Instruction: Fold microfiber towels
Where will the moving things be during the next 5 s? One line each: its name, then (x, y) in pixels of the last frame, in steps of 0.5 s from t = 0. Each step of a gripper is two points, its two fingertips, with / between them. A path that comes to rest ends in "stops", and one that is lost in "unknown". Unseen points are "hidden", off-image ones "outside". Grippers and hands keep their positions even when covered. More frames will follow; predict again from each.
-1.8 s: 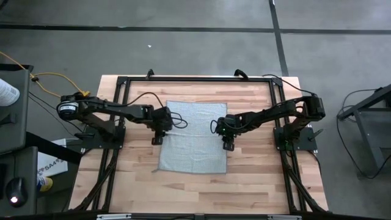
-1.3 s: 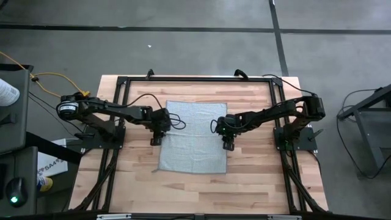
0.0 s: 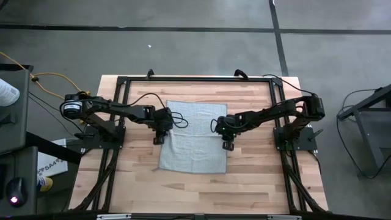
light blue microfiber towel: (194, 137) (194, 137) (194, 136) (194, 135) (194, 134) (195, 131) (196, 128) (196, 128) (196, 128) (196, 131) (197, 136)
robot's left gripper: (163, 133)/(163, 137) (163, 134)/(163, 137) (162, 136)/(162, 136) (162, 133)/(162, 133) (165, 128)/(165, 128) (165, 122)/(165, 122) (164, 120)/(164, 120) (164, 131)/(164, 131) (162, 121)/(162, 121) (161, 108)/(161, 108) (162, 126)/(162, 126)
robot's right gripper: (224, 140)/(224, 137) (224, 139)/(224, 139) (224, 139)/(224, 138) (223, 136)/(223, 136) (222, 131)/(222, 131) (226, 122)/(226, 122) (227, 124)/(227, 124) (228, 130)/(228, 130) (230, 125)/(230, 125) (230, 112)/(230, 112) (229, 128)/(229, 128)

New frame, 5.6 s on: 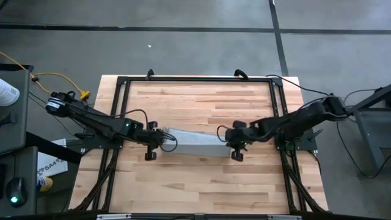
light blue microfiber towel: (197, 143) (199, 147) (200, 148) (201, 150) (201, 153) stops
robot's left gripper: (162, 144)/(162, 144) (163, 151)/(163, 151) (167, 160)/(167, 160) (169, 166)/(169, 166) (169, 166)/(169, 168) (169, 165)/(169, 168) (169, 165)/(169, 168) (171, 158)/(171, 162) stops
robot's right gripper: (228, 145)/(228, 145) (228, 159)/(228, 159) (232, 165)/(232, 165) (235, 168)/(235, 168) (235, 169)/(235, 169) (233, 171)/(234, 169) (232, 173)/(233, 168) (229, 167)/(230, 164) (231, 172)/(231, 172) (229, 175)/(229, 175) (226, 172)/(226, 172)

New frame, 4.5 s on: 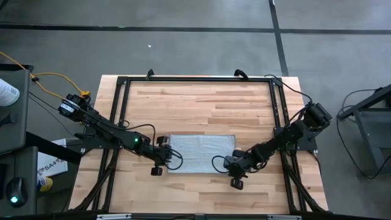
robot's left gripper: (171, 158)/(171, 162) (171, 158)/(171, 162) (171, 158)/(171, 162) (171, 159)/(170, 162) (171, 159)/(170, 162) (171, 159)/(170, 162) (172, 156)/(171, 159) (174, 151)/(174, 155) (174, 152)/(173, 155) (174, 146)/(173, 149) (172, 134)/(172, 137)
robot's right gripper: (229, 175)/(229, 175) (226, 172)/(226, 172) (230, 173)/(230, 173) (231, 173)/(231, 173) (229, 178)/(229, 178) (232, 160)/(232, 160) (231, 161)/(231, 161) (229, 162)/(229, 162) (229, 162)/(229, 162) (228, 156)/(228, 156) (233, 146)/(233, 146)

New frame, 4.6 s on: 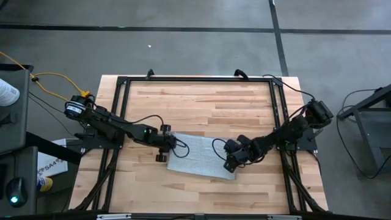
robot's left gripper: (173, 143)/(173, 147) (172, 133)/(172, 136) (170, 130)/(169, 132) (169, 130)/(169, 133) (169, 130)/(168, 133) (168, 131)/(168, 133) (169, 130)/(168, 133) (172, 133)/(171, 135) stops
robot's right gripper: (227, 154)/(227, 154) (235, 144)/(235, 144) (236, 138)/(236, 138) (235, 141)/(238, 137) (233, 141)/(238, 136) (235, 146)/(239, 142) (232, 148)/(235, 144) stops

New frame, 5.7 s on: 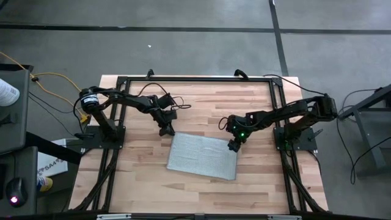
robot's left gripper: (174, 133)/(174, 135) (175, 134)/(175, 136) (175, 134)/(175, 138) (176, 133)/(176, 136) (176, 134)/(176, 135) (174, 136)/(174, 136) (174, 136)/(174, 136) (173, 136)/(173, 136) (172, 140)/(172, 140) (170, 134)/(170, 134) (169, 141)/(169, 141)
robot's right gripper: (230, 150)/(233, 146) (230, 150)/(233, 146) (230, 150)/(233, 146) (230, 151)/(233, 147) (231, 150)/(233, 147) (231, 148)/(232, 147) (228, 147)/(230, 144) (229, 145)/(230, 144) (230, 144)/(230, 144) (230, 139)/(230, 139) (232, 145)/(232, 145)

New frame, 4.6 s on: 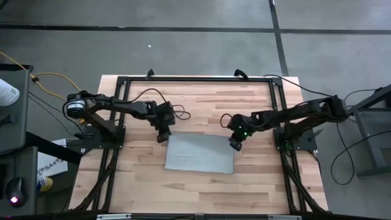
light blue microfiber towel: (200, 153) (201, 160) (201, 163) (201, 165) stops
robot's left gripper: (170, 134)/(170, 134) (169, 143)/(169, 143) (169, 152)/(169, 152) (171, 164)/(171, 164) (170, 167)/(170, 167) (170, 172)/(170, 172) (170, 174)/(170, 174) (170, 171)/(170, 171) (168, 165)/(168, 165) (168, 168)/(168, 168) (168, 170)/(168, 170)
robot's right gripper: (230, 140)/(230, 140) (232, 147)/(232, 147) (231, 153)/(231, 153) (232, 157)/(233, 157) (235, 162)/(235, 162) (235, 166)/(235, 166) (236, 168)/(236, 168) (235, 171)/(235, 171) (232, 169)/(232, 169) (233, 171)/(233, 171) (232, 172)/(232, 172)

